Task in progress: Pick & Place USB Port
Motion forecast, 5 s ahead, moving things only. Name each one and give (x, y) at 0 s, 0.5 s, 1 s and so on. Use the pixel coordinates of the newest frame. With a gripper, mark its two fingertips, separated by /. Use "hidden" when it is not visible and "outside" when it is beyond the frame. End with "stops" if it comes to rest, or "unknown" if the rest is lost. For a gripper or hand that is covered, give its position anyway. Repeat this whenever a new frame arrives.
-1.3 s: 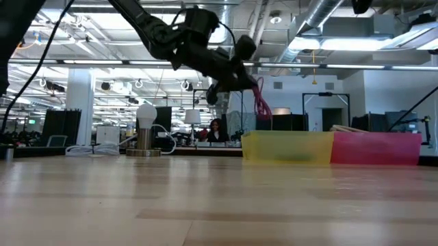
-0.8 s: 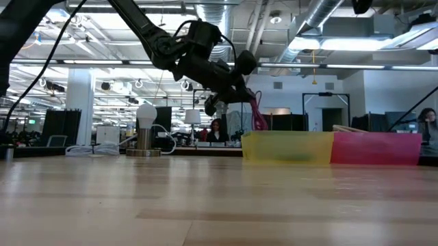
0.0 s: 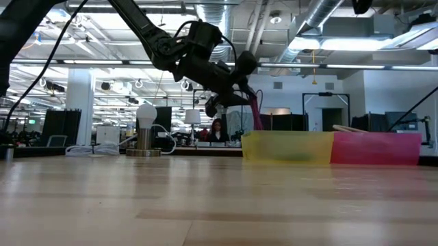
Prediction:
robot's left gripper: (250, 102)/(256, 96) (257, 101)/(262, 94) (255, 103)/(263, 91) (257, 9)/(259, 0) outside outside outside outside outside outside (107, 8)/(106, 7)

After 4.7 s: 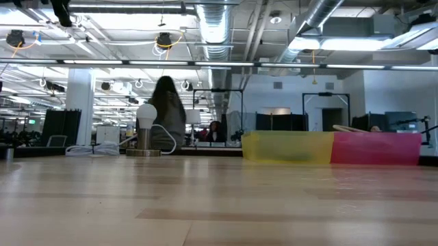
robot's left gripper: outside (110, 24)/(110, 24) (98, 16)/(98, 16) (95, 46)/(95, 46) stops
robot's right gripper: outside outside outside outside/(368, 0) (358, 29)/(358, 30) (341, 57)/(341, 58) (341, 67)/(341, 67) stops

